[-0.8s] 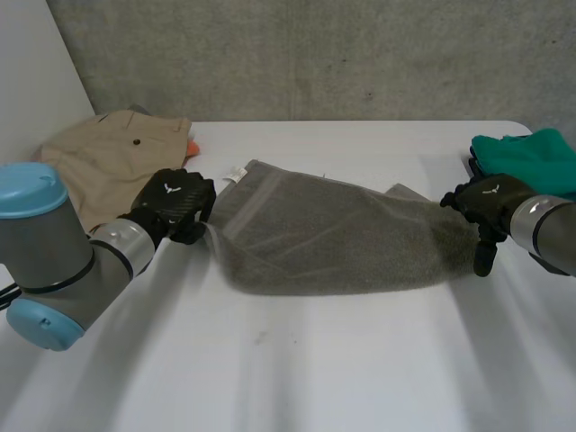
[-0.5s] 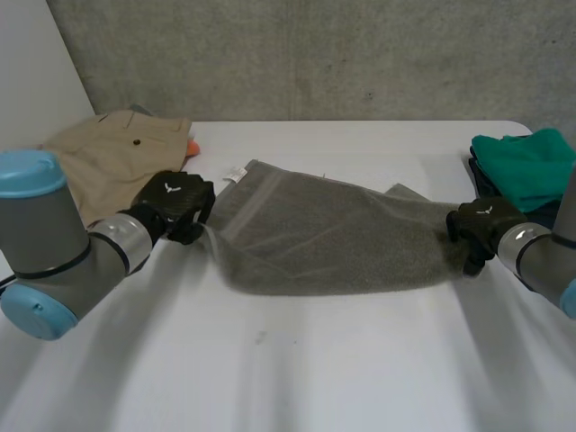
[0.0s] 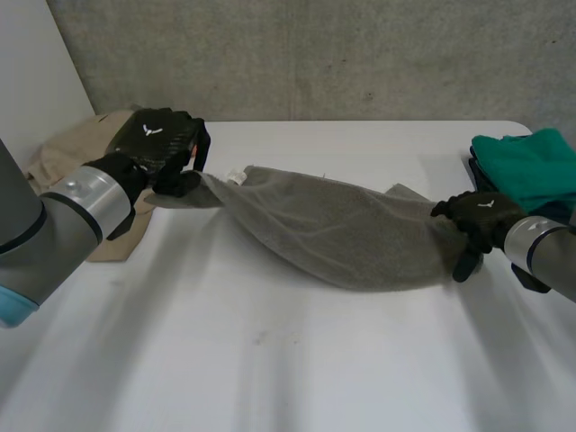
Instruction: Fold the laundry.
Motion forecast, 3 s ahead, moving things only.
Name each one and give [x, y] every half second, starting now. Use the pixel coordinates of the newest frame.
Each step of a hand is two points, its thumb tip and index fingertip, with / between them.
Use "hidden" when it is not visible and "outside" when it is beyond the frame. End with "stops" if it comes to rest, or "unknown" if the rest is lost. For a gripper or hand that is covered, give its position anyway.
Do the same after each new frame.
gray towel: [331, 225] [301, 196] [322, 229] [265, 189] [239, 191] [266, 102] [292, 13]
left robot hand: [197, 178]/[198, 169] [193, 131]/[192, 121] [207, 171]/[208, 157] [228, 40]/[228, 23] [202, 21]/[200, 4] outside outside
right robot hand: [458, 278]/[432, 214] [488, 211]/[481, 197] [395, 158]/[378, 112] [430, 301]/[412, 225] [426, 263]/[421, 245] outside outside

